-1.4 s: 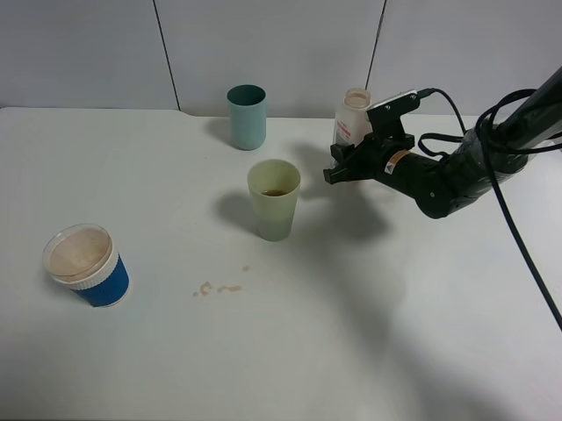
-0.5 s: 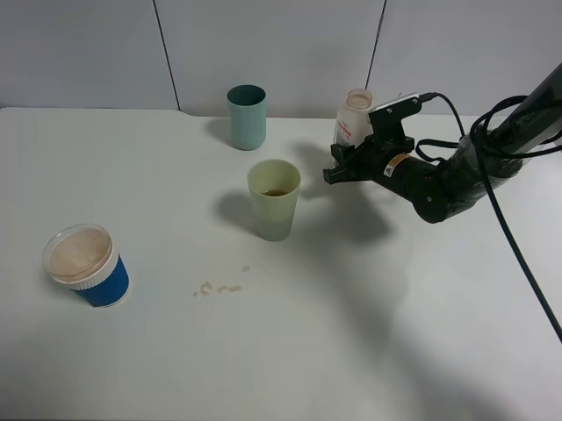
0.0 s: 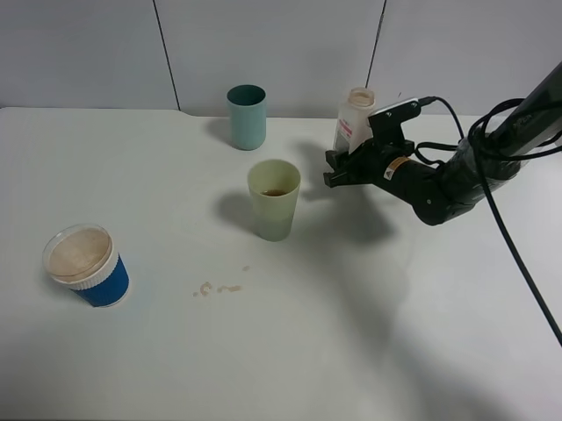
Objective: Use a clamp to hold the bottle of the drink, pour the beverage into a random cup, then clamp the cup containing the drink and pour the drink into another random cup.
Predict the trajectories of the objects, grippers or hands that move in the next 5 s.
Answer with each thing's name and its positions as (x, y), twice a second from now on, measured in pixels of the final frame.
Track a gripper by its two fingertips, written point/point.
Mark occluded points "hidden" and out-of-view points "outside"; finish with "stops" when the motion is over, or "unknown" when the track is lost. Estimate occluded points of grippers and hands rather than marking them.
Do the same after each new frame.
right gripper: (326, 157)/(356, 139) (325, 153)/(355, 135) (325, 149)/(355, 131) (328, 135)/(357, 118) (337, 108)/(362, 94) (361, 72)/(382, 57) (399, 49)/(420, 29) (432, 47)/(457, 25) (479, 96)/(514, 73) outside outside

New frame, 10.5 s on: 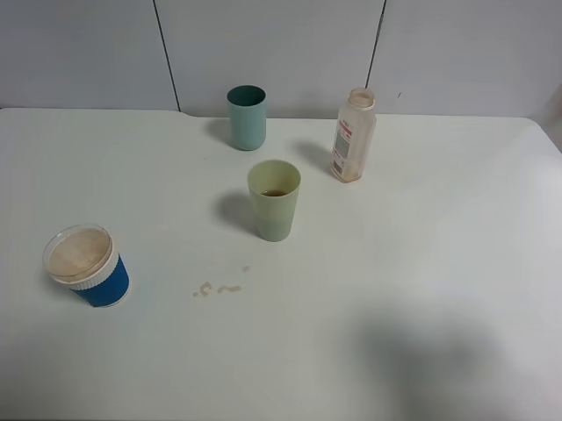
left gripper: outside outside (40, 149)/(36, 139) (63, 153)/(60, 144) (133, 151)/(132, 143) (167, 159)/(165, 151) (221, 179)/(219, 172) (255, 207)/(253, 199) (270, 234)/(266, 226) (274, 234)/(269, 226) (274, 237)/(268, 230)

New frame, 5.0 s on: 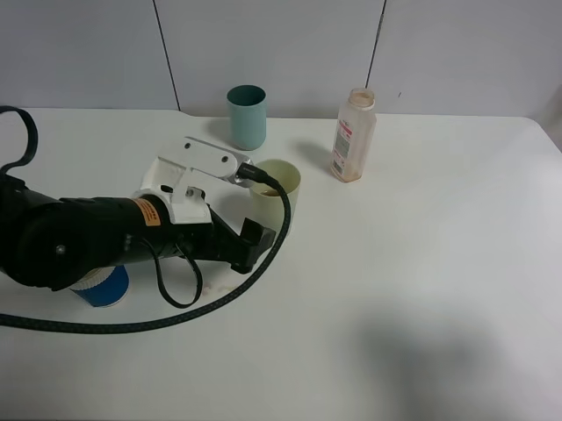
left gripper: (274, 237)/(268, 230) (261, 240)/(253, 233) (268, 245)/(246, 230) (271, 246)/(232, 220) (280, 245)/(231, 213) (290, 242)/(235, 207) (299, 235)/(242, 200) (303, 231)/(247, 196) (309, 222)/(253, 188) (317, 210)/(261, 180) (311, 210)/(266, 188)

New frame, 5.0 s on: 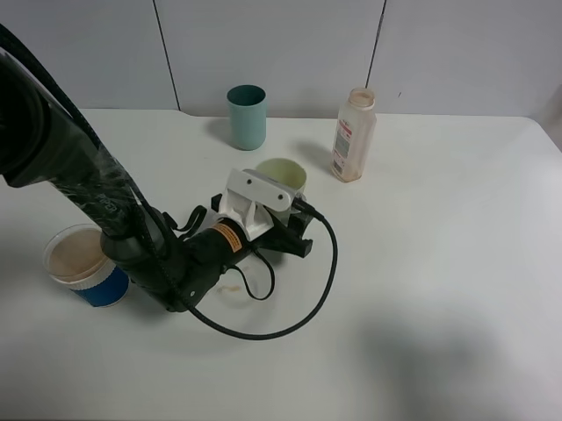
pale green cup: (279, 198) (283, 192) (290, 167) (265, 137) (239, 127) (205, 113) (177, 105) (151, 98) (107, 93) (74, 109) (36, 125)
left gripper: (311, 210)/(266, 188) (312, 208)/(270, 186) (320, 189)/(277, 165) (293, 164)/(253, 140) (265, 157)/(228, 132) (230, 143)/(195, 118) (202, 135)/(168, 110) (177, 130)/(143, 105) (133, 127)/(101, 101) (104, 144)/(69, 117) (71, 159)/(33, 132)

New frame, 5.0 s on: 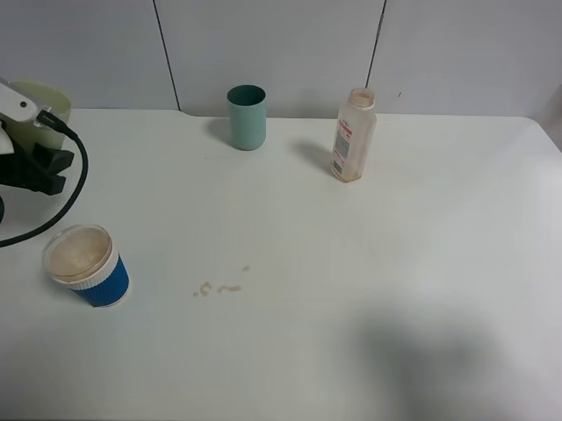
pale green cup: (38, 123) (13, 146) (5, 155) (3, 171) (2, 186) (0, 199) (0, 213) hidden hidden hidden (0, 219)
left gripper: (73, 157)/(35, 131) (49, 176)/(10, 150) (41, 185)/(2, 159) (35, 200)/(1, 174) (28, 214)/(1, 189) (23, 227)/(0, 201) (20, 241)/(0, 213) outside outside outside (22, 241)/(0, 224)

